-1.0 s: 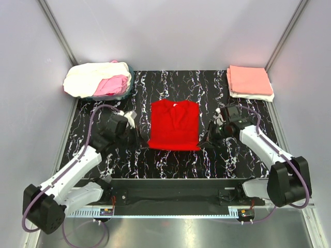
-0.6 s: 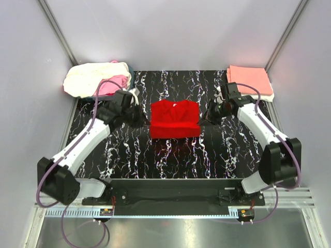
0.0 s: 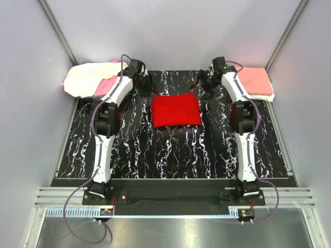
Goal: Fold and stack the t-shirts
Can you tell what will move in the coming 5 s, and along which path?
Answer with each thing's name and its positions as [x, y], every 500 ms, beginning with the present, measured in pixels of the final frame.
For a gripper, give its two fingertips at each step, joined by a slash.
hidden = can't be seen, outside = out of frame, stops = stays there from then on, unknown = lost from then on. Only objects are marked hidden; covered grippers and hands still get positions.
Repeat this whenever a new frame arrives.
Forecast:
red t-shirt: [175, 110] [175, 110] [175, 110] [179, 108] [216, 89] [231, 82] [240, 72] [244, 70] [248, 70] [250, 75] [251, 80]
robot's left gripper: [151, 96]/[158, 93] [143, 100]/[152, 96] [143, 128]/[151, 124] [148, 137]/[154, 135] [150, 136]/[154, 135] [152, 135]/[155, 134] stops
robot's right gripper: [188, 90]/[199, 99] [192, 103]/[202, 112] [188, 104]/[192, 109] [189, 105]/[189, 105] [224, 80]/[224, 80] [240, 71]/[240, 71] [248, 62]/[248, 62] [255, 60]/[255, 60] [261, 59]/[261, 59] [263, 70]/[275, 74] [271, 70]/[284, 78]

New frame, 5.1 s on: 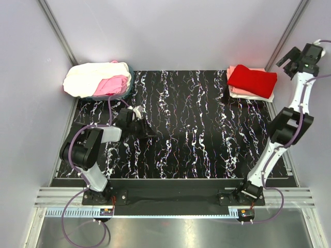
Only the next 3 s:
robot's right gripper: [280, 65]/[293, 76] [265, 80]/[272, 93] [259, 82]/[265, 94] [255, 93]/[262, 105] [246, 84]/[257, 96] [190, 130]/[202, 134] [195, 137]/[206, 141]

